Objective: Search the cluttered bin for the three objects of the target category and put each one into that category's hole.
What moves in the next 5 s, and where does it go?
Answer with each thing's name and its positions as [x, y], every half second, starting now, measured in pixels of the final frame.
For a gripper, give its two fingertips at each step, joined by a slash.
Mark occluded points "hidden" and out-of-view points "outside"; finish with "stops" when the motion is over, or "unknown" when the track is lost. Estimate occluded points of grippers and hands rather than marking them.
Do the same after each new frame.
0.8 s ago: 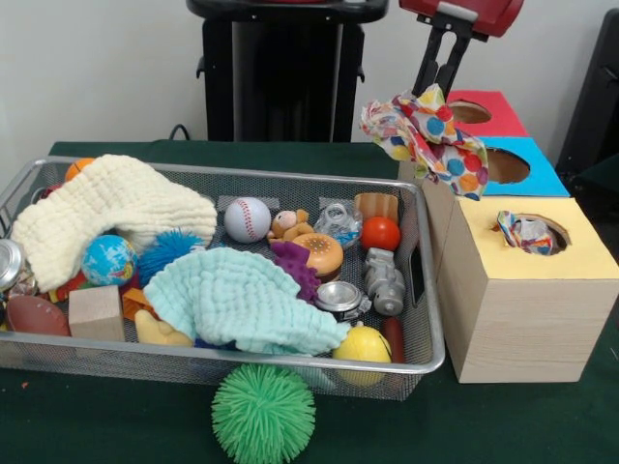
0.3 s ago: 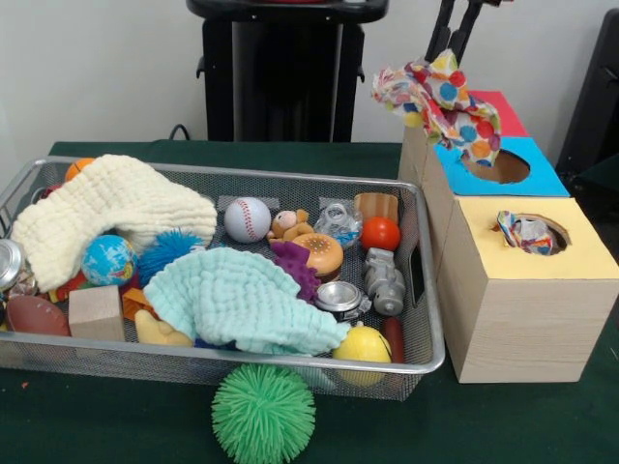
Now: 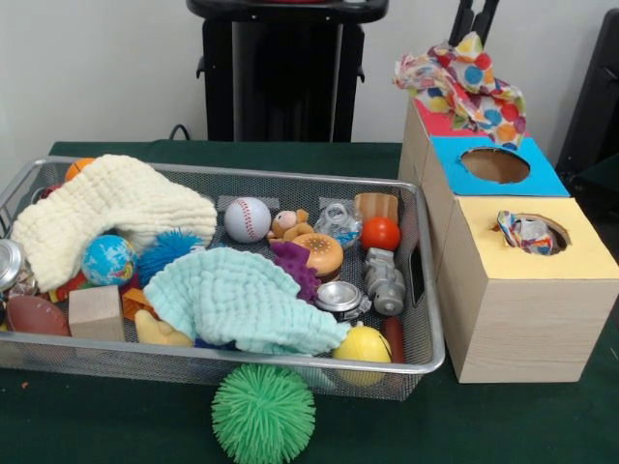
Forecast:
crumpled polka-dot paper: [464, 90] [495, 104] [494, 139] [493, 163] [491, 172] [493, 172] [505, 174] [518, 183] [519, 190] [517, 200] [517, 210]
gripper: [464, 43]/[464, 43] [492, 60]/[492, 60] [493, 101]/[493, 101] [490, 128]/[490, 128] [485, 139]/[485, 139] [488, 142]/[488, 142] [510, 134]/[510, 134] [528, 148]/[528, 148] [528, 160]/[528, 160] [523, 179]/[523, 179] [526, 203]/[526, 203]

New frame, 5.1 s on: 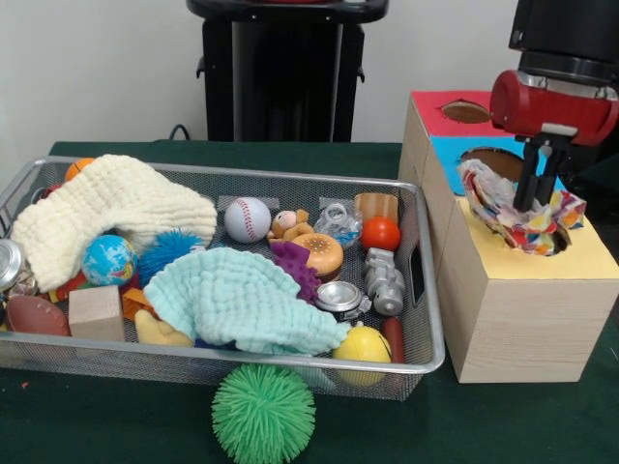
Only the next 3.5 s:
crumpled polka-dot paper: [517, 211] [524, 213] [525, 218] [526, 219] [526, 221] [528, 224] [452, 234] [395, 222]
gripper: [527, 207]/[527, 207] [536, 223]/[536, 223] [532, 233]/[532, 233] [532, 234]/[532, 234] [531, 237]/[531, 237] [531, 241]/[531, 241] [459, 221]/[459, 221] [372, 170]/[372, 170]

